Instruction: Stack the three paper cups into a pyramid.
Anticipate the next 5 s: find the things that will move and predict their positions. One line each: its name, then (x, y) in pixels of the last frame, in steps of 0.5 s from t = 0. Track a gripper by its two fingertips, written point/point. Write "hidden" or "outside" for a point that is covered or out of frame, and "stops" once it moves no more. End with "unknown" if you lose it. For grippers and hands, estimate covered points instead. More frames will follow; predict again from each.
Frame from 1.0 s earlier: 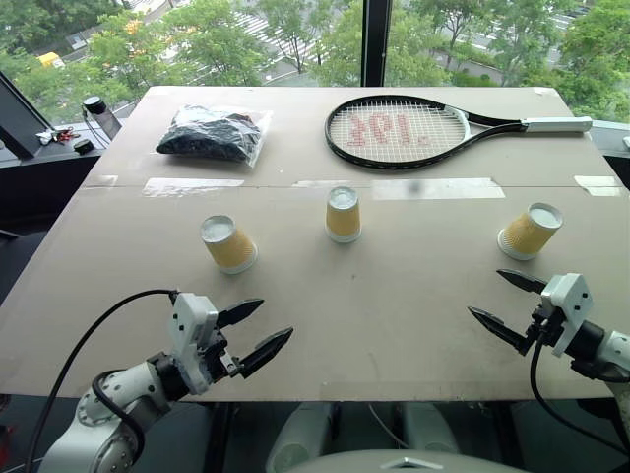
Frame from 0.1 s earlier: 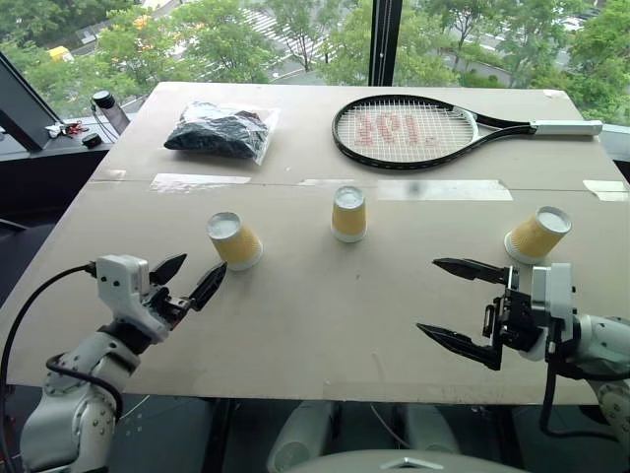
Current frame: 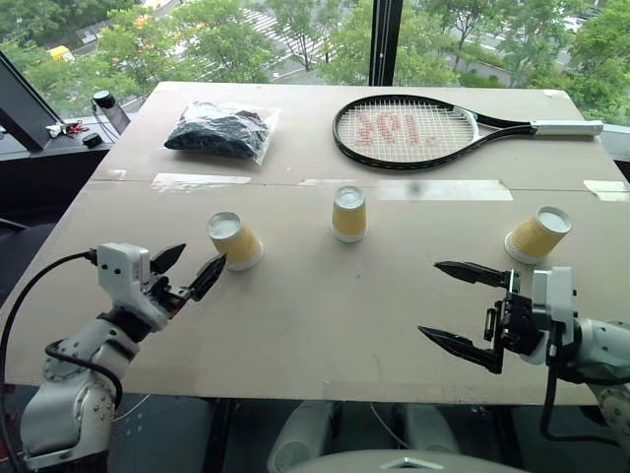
yellow paper cup: (235, 241) (231, 243) (254, 241) (321, 252) (338, 258) (335, 258) (333, 258) (328, 259) stops
yellow paper cup: (348, 214) (345, 214) (348, 214) (347, 214) (344, 214) (342, 214) (340, 214) (336, 214) (341, 213) (367, 209) (393, 206)
yellow paper cup: (537, 236) (534, 234) (535, 235) (535, 234) (531, 232) (529, 231) (527, 229) stops
left gripper: (186, 243)/(227, 253) (213, 221)/(252, 234) (237, 216)/(267, 229) (313, 223)/(335, 248) (331, 230)/(350, 259) (312, 234)/(332, 265) (293, 237)/(313, 270) (256, 256)/(280, 291) (221, 274)/(247, 310) (219, 272)/(245, 309) (216, 271)/(243, 309)
right gripper: (434, 264)/(417, 327) (440, 273)/(419, 331) (443, 276)/(418, 333) (466, 285)/(435, 335) (483, 294)/(449, 341) (466, 264)/(432, 306) (450, 234)/(416, 272) (401, 193)/(372, 226) (359, 181)/(336, 212) (380, 179)/(359, 211) (402, 178)/(383, 209)

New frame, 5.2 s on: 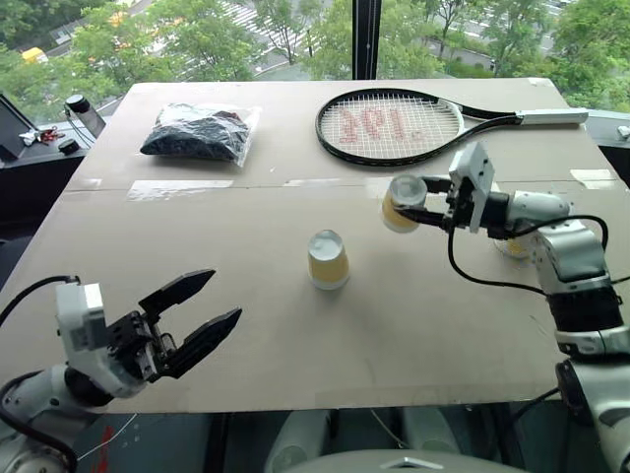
yellow paper cup: (404, 204) (385, 259) (375, 268) stops
yellow paper cup: (524, 228) (525, 228) (528, 230) (529, 230) (528, 230) (511, 221) (468, 201) (400, 203) (357, 231) (352, 234) (349, 237)
left gripper: (216, 270)/(242, 308) (209, 287)/(228, 330) (210, 284)/(229, 327) (221, 276)/(239, 319) (239, 270)/(253, 315) (246, 263)/(260, 308) (240, 253)/(254, 294) (212, 249)/(225, 293) (186, 262)/(196, 307) (191, 259)/(201, 303) (197, 255)/(207, 297)
right gripper: (411, 177)/(393, 208) (392, 232)/(376, 266) (384, 237)/(369, 274) (417, 222)/(400, 264) (496, 212)/(472, 232) (527, 196)/(499, 207) (487, 172)/(457, 194) (413, 167)/(389, 202) (360, 195)/(345, 235) (364, 186)/(348, 233) (375, 175)/(357, 228)

